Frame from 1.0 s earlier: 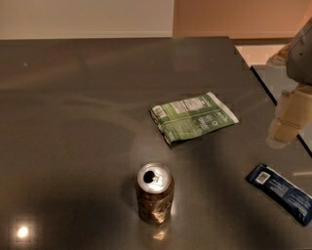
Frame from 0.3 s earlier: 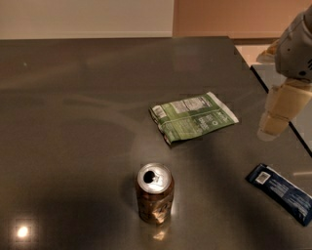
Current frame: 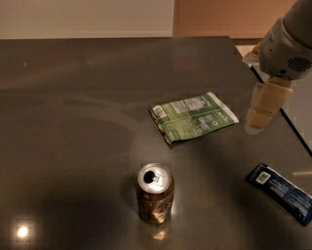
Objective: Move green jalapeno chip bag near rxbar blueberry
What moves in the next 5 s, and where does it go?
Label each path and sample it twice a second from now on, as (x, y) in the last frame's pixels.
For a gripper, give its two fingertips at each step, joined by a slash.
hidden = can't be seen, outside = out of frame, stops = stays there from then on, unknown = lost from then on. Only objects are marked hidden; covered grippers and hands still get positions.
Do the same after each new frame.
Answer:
green jalapeno chip bag: (193, 118) (193, 118) (193, 118) (193, 118) (193, 118) (193, 118) (193, 118) (193, 118) (193, 119) (195, 123) (201, 122)
robot gripper with tan fingers: (245, 60)/(252, 131) (230, 64)/(238, 129) (220, 66)/(230, 126) (212, 68)/(224, 124) (205, 74)/(219, 126) (200, 80)/(215, 130) (194, 87)/(209, 132) (189, 93)/(203, 134) (186, 100)/(196, 128) (192, 109)/(196, 120) (198, 110)/(201, 114)

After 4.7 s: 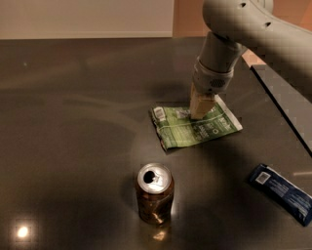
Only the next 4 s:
green jalapeno chip bag: (195, 124) (204, 120) (212, 117) (229, 118) (246, 125) (260, 133) (272, 140) (279, 149) (280, 160)
robot gripper with tan fingers: (194, 113)/(196, 118) (201, 108)/(204, 113) (208, 104)/(211, 107) (223, 104)/(226, 108) (238, 110)/(242, 114) (252, 117)/(256, 122) (263, 123)/(268, 128) (270, 119)/(277, 136) (272, 98)/(285, 151)

